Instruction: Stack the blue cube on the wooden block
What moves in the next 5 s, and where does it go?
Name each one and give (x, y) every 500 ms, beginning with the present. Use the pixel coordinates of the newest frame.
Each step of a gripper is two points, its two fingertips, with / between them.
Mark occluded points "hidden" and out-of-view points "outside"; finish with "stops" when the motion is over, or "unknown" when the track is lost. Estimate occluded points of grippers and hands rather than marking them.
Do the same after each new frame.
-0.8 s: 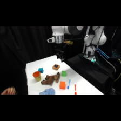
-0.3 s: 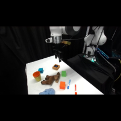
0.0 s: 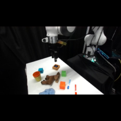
blue cube: (41, 71) (41, 71) (41, 71) (41, 71) (41, 71) (41, 71) (41, 71) (41, 71) (40, 70) (40, 66) (46, 63)
gripper: (53, 58)/(55, 61) (47, 59)/(48, 63) (43, 61)/(43, 65) (41, 63)/(41, 67) (40, 64)/(39, 69) (42, 66)/(41, 70) (42, 68)/(41, 72) (42, 69)/(41, 72) (41, 69)/(41, 71) (40, 66)/(40, 68) (46, 61)/(45, 63)

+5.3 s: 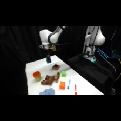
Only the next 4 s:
blue cube: (49, 61) (56, 61) (57, 62) (57, 63) (57, 64) stops
gripper: (50, 60)/(50, 62) (57, 61)/(57, 62) (58, 62)/(58, 63) (57, 63)/(57, 64) (57, 64)/(57, 66) (57, 63)/(57, 66) (56, 62)/(56, 66) (55, 60)/(55, 63) (55, 56)/(55, 60)

